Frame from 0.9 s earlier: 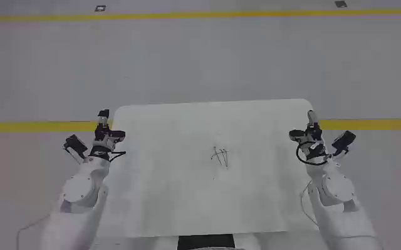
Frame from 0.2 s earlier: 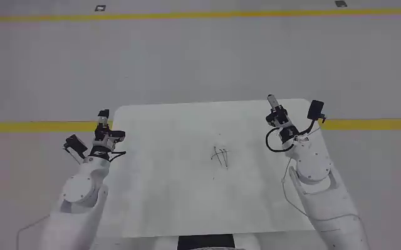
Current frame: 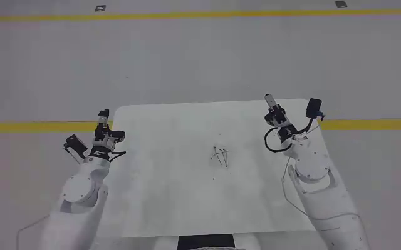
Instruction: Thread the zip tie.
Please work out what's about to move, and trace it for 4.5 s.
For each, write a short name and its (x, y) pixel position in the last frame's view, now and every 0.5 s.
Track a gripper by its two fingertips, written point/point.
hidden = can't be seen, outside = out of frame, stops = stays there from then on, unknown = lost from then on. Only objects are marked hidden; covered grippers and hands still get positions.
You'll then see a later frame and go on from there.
robot's right gripper: (267, 94)/(271, 114) (241, 103)/(260, 117) (229, 112)/(257, 116) (224, 118)/(254, 117) (220, 128)/(250, 122) (219, 145)/(248, 130) (215, 154)/(241, 134) (212, 161)/(238, 142) (201, 166)/(227, 150) (200, 169)/(226, 152)

